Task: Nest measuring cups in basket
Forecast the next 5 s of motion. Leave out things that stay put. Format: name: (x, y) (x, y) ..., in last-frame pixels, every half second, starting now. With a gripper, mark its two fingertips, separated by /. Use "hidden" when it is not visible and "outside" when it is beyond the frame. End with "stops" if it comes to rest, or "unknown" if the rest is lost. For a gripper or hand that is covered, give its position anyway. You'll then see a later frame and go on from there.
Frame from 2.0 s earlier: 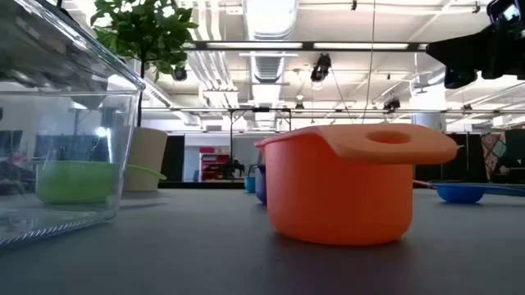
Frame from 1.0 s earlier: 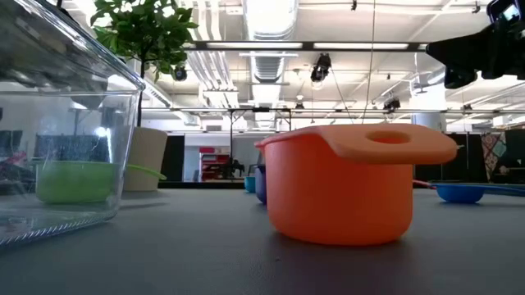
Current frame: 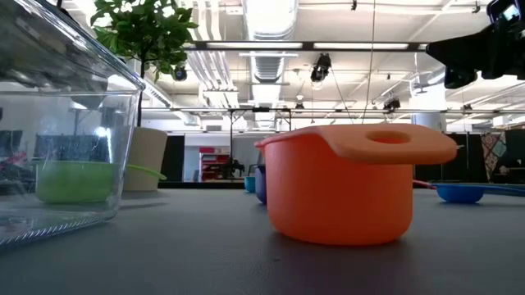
green measuring cup: (83, 181) (83, 181) (83, 181) (83, 181) (83, 181) (83, 181) (83, 181) (83, 181) (82, 181) (79, 180) (113, 154)
robot's left gripper: (123, 65)/(123, 65) (123, 65)/(123, 65) (123, 65)/(123, 65) (124, 48)/(124, 48) (131, 41)/(131, 41) (147, 84)/(147, 75) (148, 138)/(156, 129) (144, 164)/(152, 164) (131, 182)/(139, 183) (137, 190)/(139, 192) (176, 161)/(177, 160)

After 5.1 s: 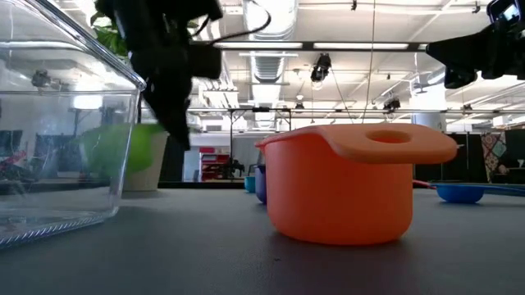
orange measuring cup: (346, 182) (346, 182) (346, 182) (332, 182) (315, 183) (301, 183) (287, 183) stops
green measuring cup: (122, 147) (191, 94) (270, 74) (307, 85) (320, 107) (313, 135) (305, 162) stops
robot's left gripper: (189, 148)/(190, 146) (257, 83)/(253, 79) (357, 47)/(348, 38) (487, 6)/outside (423, 115)/(402, 116) (398, 112)/(363, 112) (349, 87)/(313, 73) (303, 0)/outside outside (252, 30)/(248, 18) (246, 46)/(241, 35)
robot's right gripper: (430, 57)/(429, 57) (430, 57)/(429, 57) (430, 58)/(429, 58) (430, 58)/(429, 59) (429, 61)/(429, 61) (429, 61)/(429, 61) (429, 61)/(429, 61) (429, 61)/(429, 61) (428, 49)/(428, 49) (426, 40)/(426, 40) (396, 74)/(396, 74)

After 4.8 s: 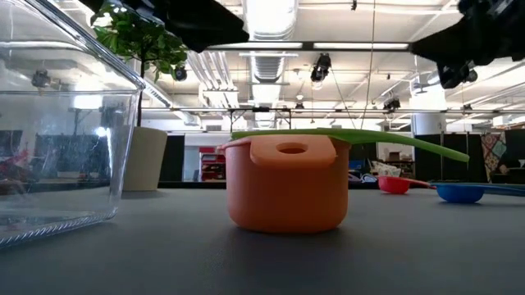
orange measuring cup: (287, 183) (287, 183) (287, 183) (287, 183) (287, 183) (287, 183) (282, 182) (282, 182) (281, 182) (276, 182) (276, 182)
green measuring cup: (305, 162) (305, 162) (305, 162) (305, 162) (305, 162) (305, 162) (299, 163) (299, 163) (298, 163) (290, 164) (290, 164)
purple measuring cup: hidden hidden hidden hidden hidden hidden (273, 89) (282, 57) (291, 83) (274, 113) (285, 151)
robot's left gripper: (248, 37)/(243, 27) (237, 71)/(232, 61) (239, 102)/(239, 91) (261, 158)/(270, 153) (255, 176)/(273, 169) (263, 173)/(263, 173) (264, 93)/(264, 93) (260, 74)/(260, 74) (256, 116)/(256, 116) (243, 126)/(251, 121) (242, 98)/(257, 70)
robot's right gripper: (408, 63)/(408, 63) (386, 105)/(386, 105) (359, 113)/(358, 117) (361, 106)/(361, 113) (381, 101)/(377, 109) (386, 74)/(382, 85) (387, 74)/(382, 86) (392, 72)/(386, 83) (398, 60)/(389, 73) (400, 58)/(391, 72) (396, 69)/(386, 82)

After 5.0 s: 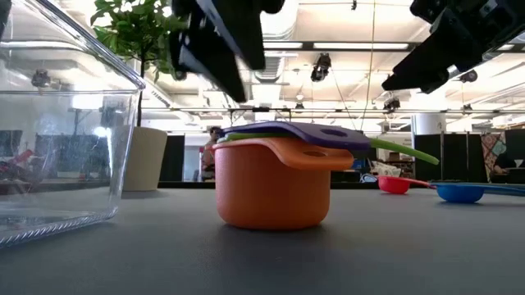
orange measuring cup: (276, 182) (276, 182) (276, 182) (282, 181) (288, 181) (294, 180) stops
purple measuring cup: (285, 151) (285, 151) (285, 151) (290, 151) (295, 152) (300, 152) stops
clear plastic basket: (62, 133) (62, 133) (62, 133) (58, 128) (55, 124) (51, 122) (46, 123) (46, 123) (46, 123) (49, 117) (43, 125)
robot's left gripper: (242, 98)/(257, 70) (242, 81)/(221, 66) (264, 65)/(235, 54) (281, 87)/(243, 89) (272, 145)/(229, 157) (279, 154)/(258, 159) (278, 125)/(263, 125) (178, 51)/(163, 34) outside outside outside
robot's right gripper: (396, 69)/(386, 82) (381, 99)/(370, 111) (376, 105)/(375, 106) (368, 126)/(368, 126) (369, 120)/(369, 121) (373, 113)/(373, 113) (374, 105)/(374, 106) (373, 99)/(373, 99) (373, 97)/(372, 98) (370, 88)/(370, 88) (366, 89)/(366, 89)

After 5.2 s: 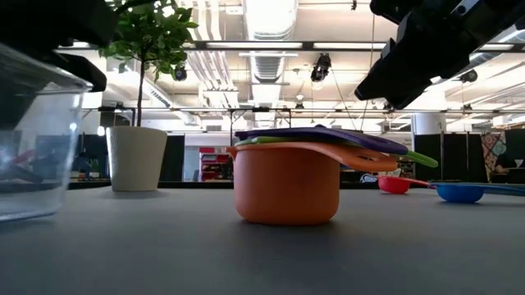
orange measuring cup: (294, 180) (294, 180) (294, 180) (293, 180) (286, 180) (279, 180) (258, 180) (236, 177) (223, 175) (221, 179) (221, 179)
green measuring cup: (300, 166) (300, 166) (300, 166) (299, 166) (291, 166) (283, 166) (260, 167) (236, 167) (223, 165) (222, 170) (222, 171)
purple measuring cup: (300, 152) (300, 152) (300, 152) (299, 153) (292, 154) (286, 156) (264, 158) (240, 159) (225, 159) (225, 164) (225, 166)
robot's left gripper: outside (22, 118)/(18, 116) (78, 93)/(59, 82) (196, 61)/(180, 48) (265, 110)/(243, 105) (264, 167)/(243, 174) (244, 173)/(244, 174) (237, 160)/(237, 159) (217, 174)/(217, 173) (229, 131)/(228, 124) (244, 72)/(244, 53)
robot's right gripper: (360, 92)/(360, 92) (356, 94)/(356, 94) (357, 94)/(357, 95) (365, 64)/(365, 65) (373, 76)/(373, 76) (373, 75)/(373, 75) (370, 75)/(370, 75) (370, 50)/(370, 50) (354, 67)/(353, 67) (406, 37)/(396, 50) outside

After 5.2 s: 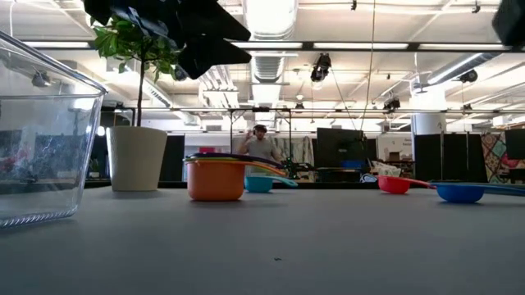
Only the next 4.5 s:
yellow measuring cup: hidden hidden (490, 105) (408, 106) (272, 107) (238, 128) (230, 154) (228, 159) stops
robot's left gripper: (250, 58)/(249, 39) (250, 60)/(248, 43) (231, 64)/(227, 49) (215, 37)/(210, 21) (203, 43)/(199, 29) (190, 51)/(187, 38) (188, 53)/(185, 42) (188, 55)/(185, 44) (186, 61)/(183, 51) (187, 64)/(184, 53)
robot's right gripper: outside outside outside (317, 80)/(317, 80) (247, 105)/(247, 105) (227, 137)/(227, 137) (226, 145)/(227, 146) (263, 139)/(266, 141) (279, 138)/(283, 141) (272, 165)/(280, 166)

